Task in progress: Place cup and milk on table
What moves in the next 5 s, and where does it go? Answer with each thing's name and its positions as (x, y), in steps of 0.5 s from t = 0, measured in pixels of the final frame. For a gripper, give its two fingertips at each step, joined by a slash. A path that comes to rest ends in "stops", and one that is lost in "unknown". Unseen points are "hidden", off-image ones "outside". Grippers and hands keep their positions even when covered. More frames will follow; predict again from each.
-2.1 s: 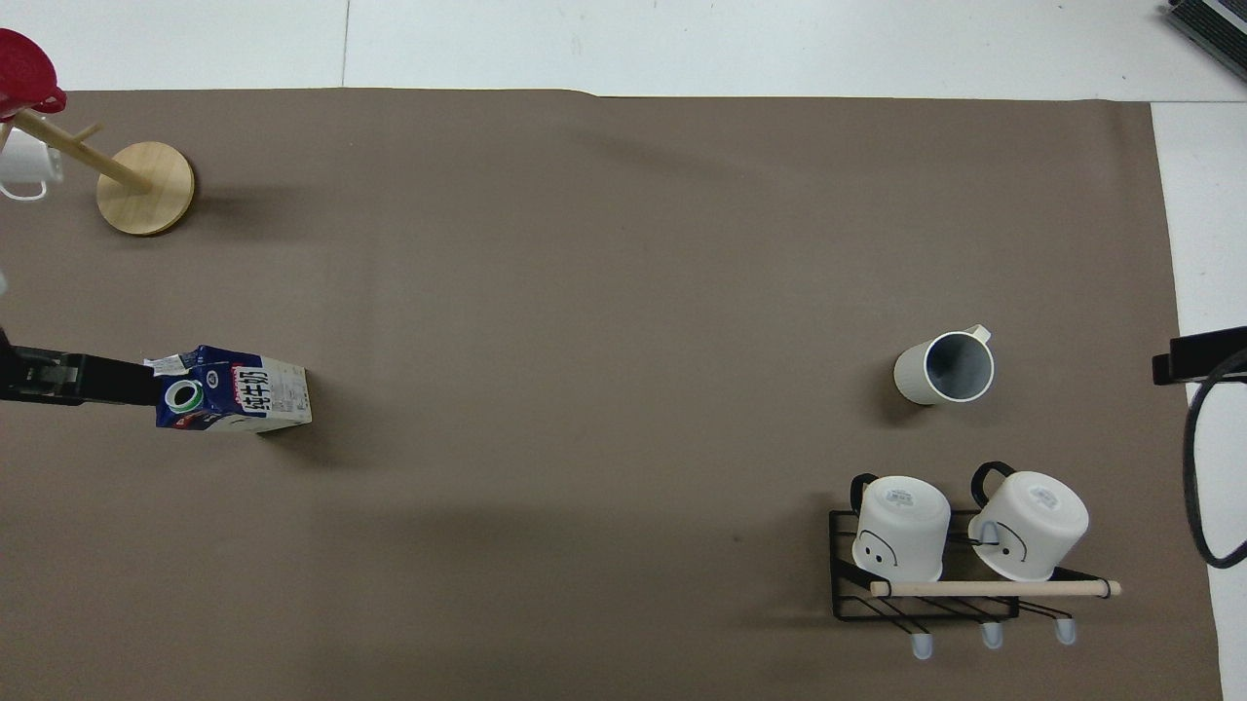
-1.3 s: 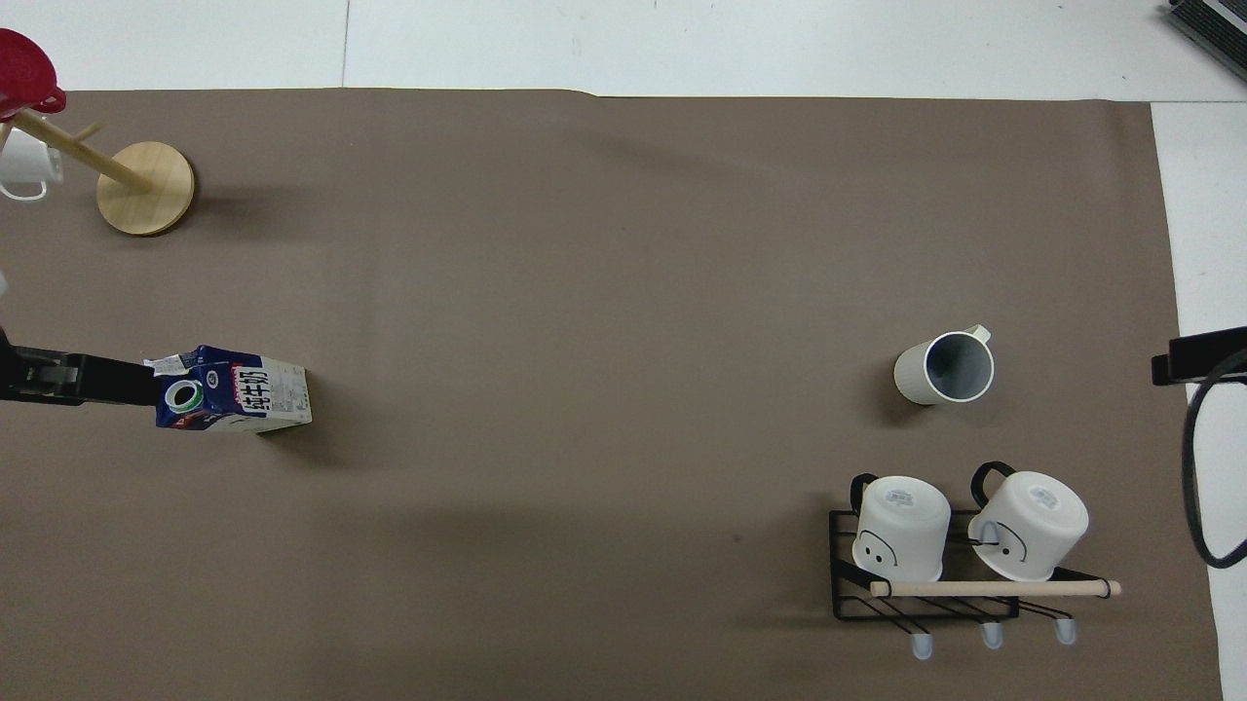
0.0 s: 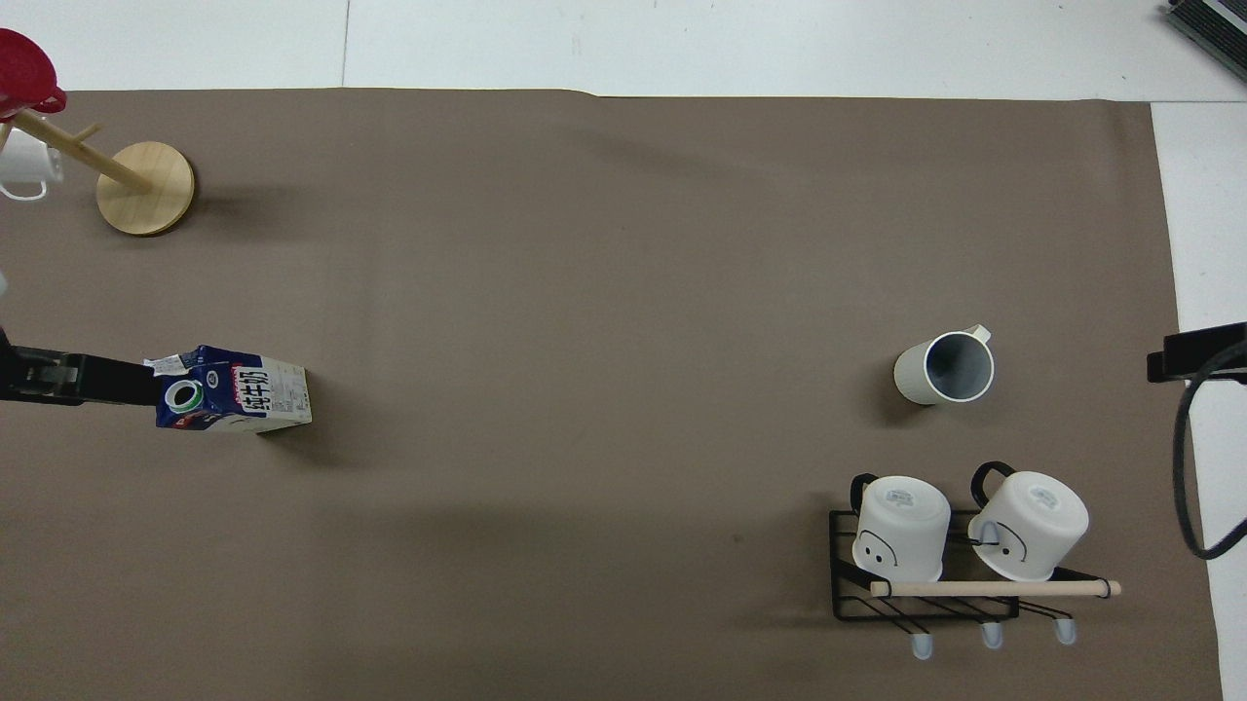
robot's left gripper: (148, 389)/(36, 383) (148, 389)/(36, 383) (148, 389)/(36, 383) (148, 389)/(36, 383) (148, 389)/(36, 383) (149, 391)/(37, 385) (162, 399)/(50, 393) (190, 430)/(81, 424) (191, 437)/(82, 434) (221, 419)/(119, 417) (221, 387)/(126, 382)
robot's right gripper: outside/(1172, 366) outside/(1169, 367) (1153, 361)/(1050, 359) (1038, 354)/(953, 360) (985, 367)/(909, 375) (964, 371)/(893, 383) (932, 378)/(914, 381) (920, 353)/(917, 353) (854, 338)/(850, 338) (740, 355)/(736, 355) (655, 370)/(651, 370)

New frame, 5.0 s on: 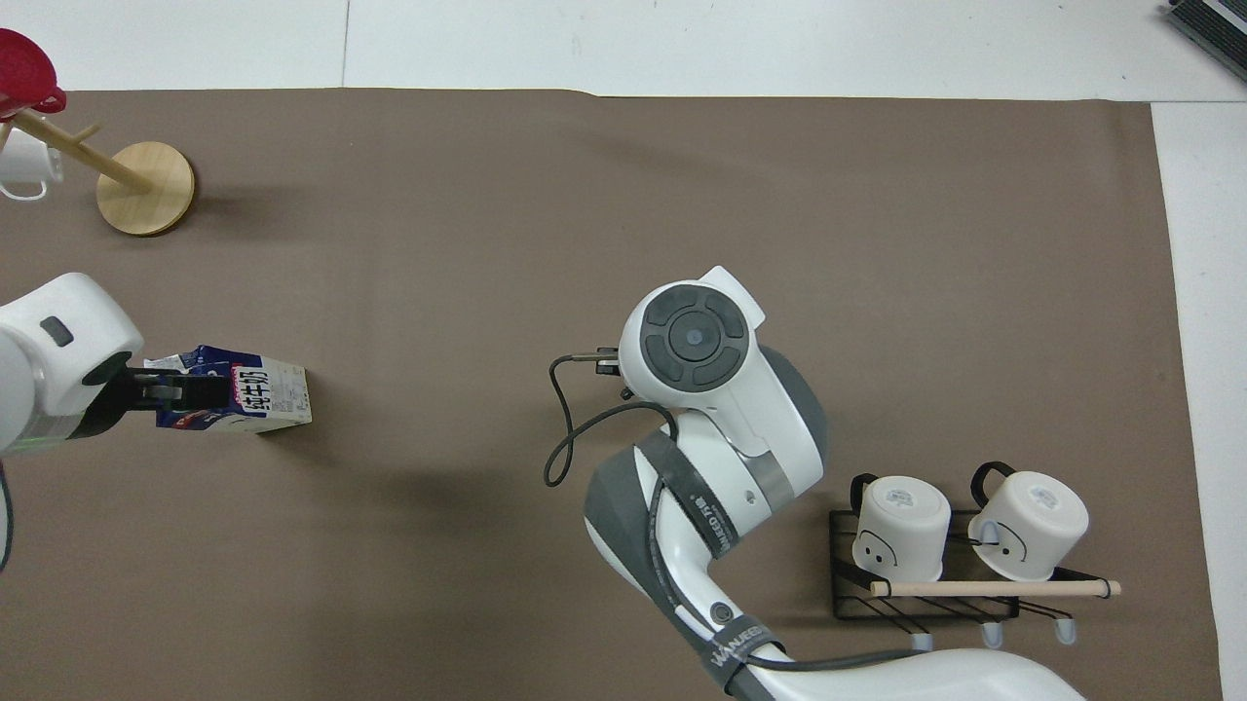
blue and white milk carton: (232, 391) (232, 391) (232, 391) (232, 391) (226, 378) (258, 373) (350, 389) (478, 408) (532, 402) (557, 395) hidden
robot's left gripper: (221, 387)/(126, 382) (220, 388)/(131, 386) (224, 383)/(142, 384) (219, 382)/(160, 383) (204, 370)/(163, 371) (237, 362)/(196, 366) (418, 395)/(378, 402) (495, 387)/(457, 394) (557, 392)/(520, 401) (564, 381)/(527, 390) (574, 381)/(527, 389)
robot's right gripper: (655, 370)/(651, 370) (632, 380)/(628, 379) (631, 381)/(627, 381) (630, 386)/(619, 385) (665, 378)/(597, 374) (796, 343)/(709, 335) (999, 355)/(900, 354) (1157, 348)/(1054, 339) outside/(1134, 319) outside/(1157, 326) outside/(1178, 342)

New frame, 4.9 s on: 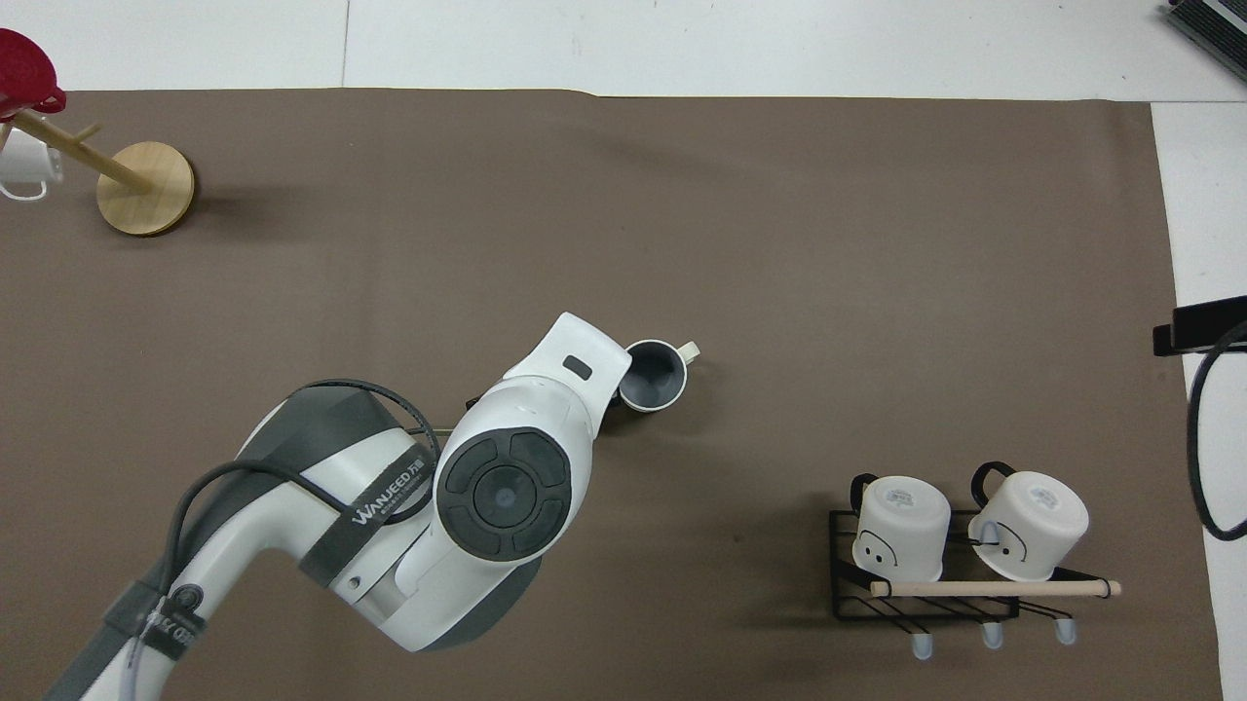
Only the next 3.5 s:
robot's left gripper: (571, 381)/(531, 388) (591, 374)/(508, 389) (496, 367)/(395, 381) (326, 398)/(210, 392) (254, 412)/(136, 405) (168, 404)/(48, 398) (147, 404)/(27, 396) (143, 403)/(23, 397)

